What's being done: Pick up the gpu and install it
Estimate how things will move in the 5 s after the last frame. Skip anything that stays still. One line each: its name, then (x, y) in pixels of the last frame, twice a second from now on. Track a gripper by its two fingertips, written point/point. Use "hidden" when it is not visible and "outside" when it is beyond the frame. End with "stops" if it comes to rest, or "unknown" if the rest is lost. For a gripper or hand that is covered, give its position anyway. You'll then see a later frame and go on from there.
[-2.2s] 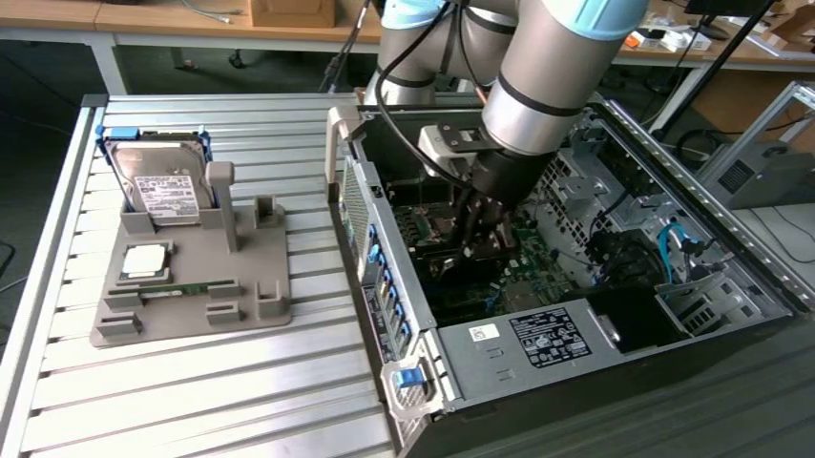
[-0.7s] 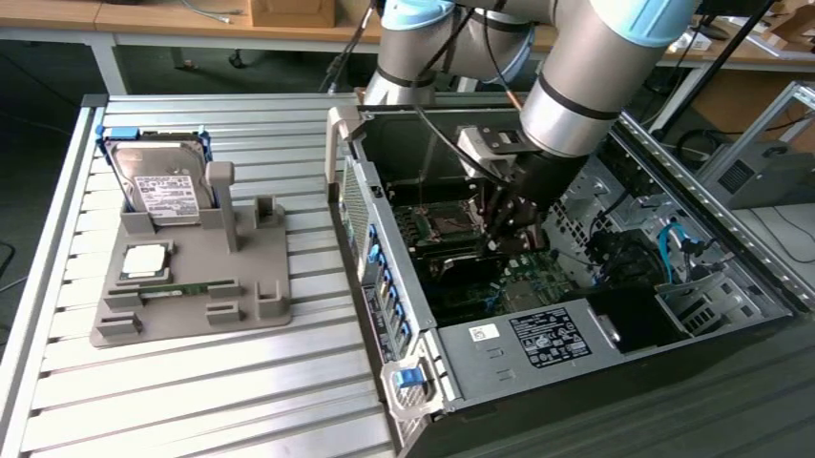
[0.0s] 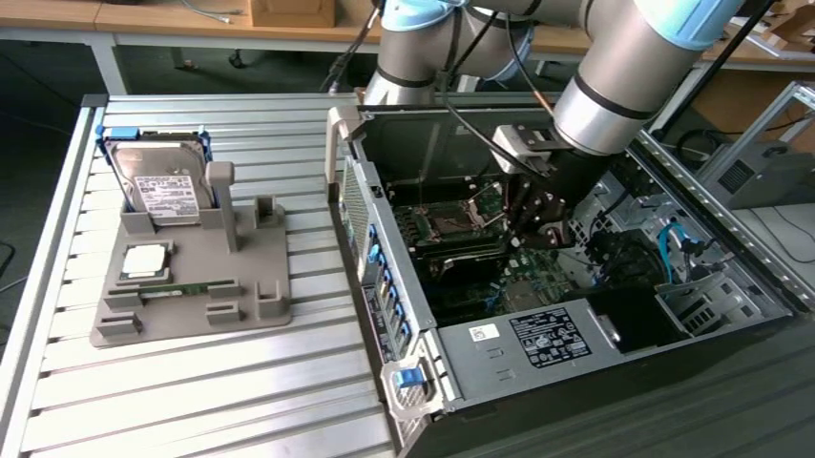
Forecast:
gripper: (504, 249)/(504, 249) (508, 248)/(508, 249) (508, 248)/(508, 249) (508, 248)/(508, 249) (498, 248)/(498, 249) (489, 244)/(489, 244) (471, 248)/(471, 248) (456, 250)/(456, 251) (443, 252)/(443, 253) (440, 253)/(440, 254) (436, 254)/(436, 255)

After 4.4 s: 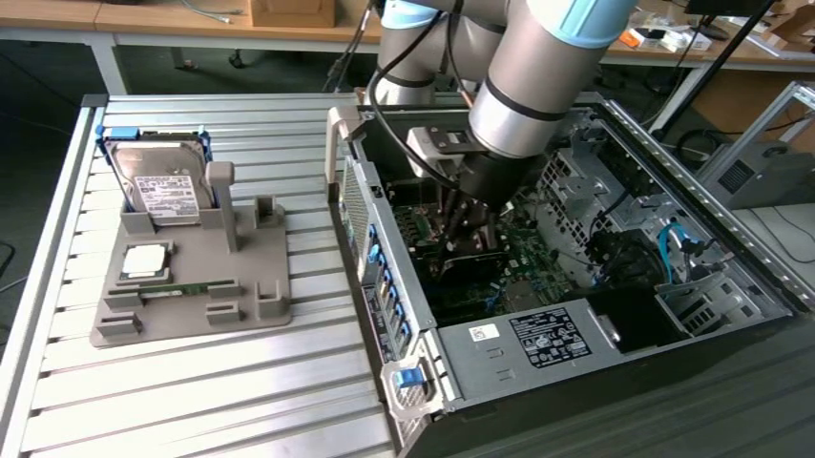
gripper: (440, 253)/(440, 253) (437, 254)/(437, 254) (435, 255)/(435, 256) (434, 256)/(435, 256) (434, 256)/(434, 256) (433, 256)/(433, 256) (432, 259)/(432, 259) (438, 259)/(438, 260) (440, 257)/(440, 257) (445, 247)/(445, 247) (457, 245)/(457, 245)

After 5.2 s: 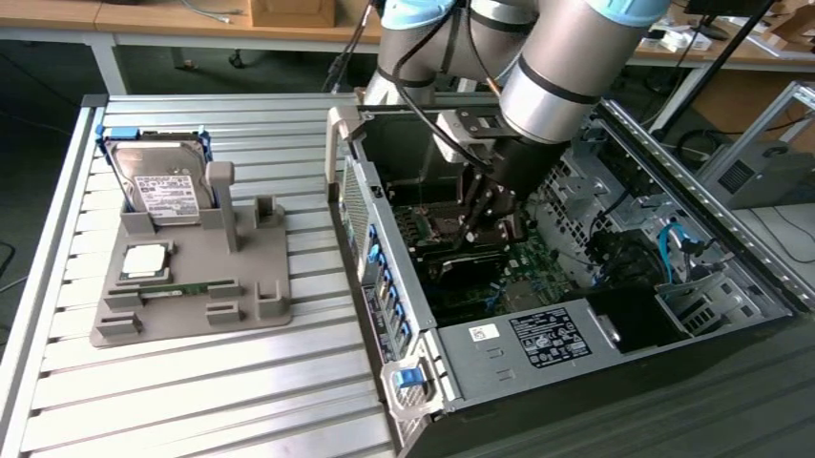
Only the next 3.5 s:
gripper: (463, 244)/(463, 244) (477, 242)/(478, 242) (493, 240)/(494, 240) (506, 238)/(506, 238) (516, 236)/(516, 237) (523, 232)/(523, 233) (531, 228)/(531, 228) (534, 227)/(534, 227)

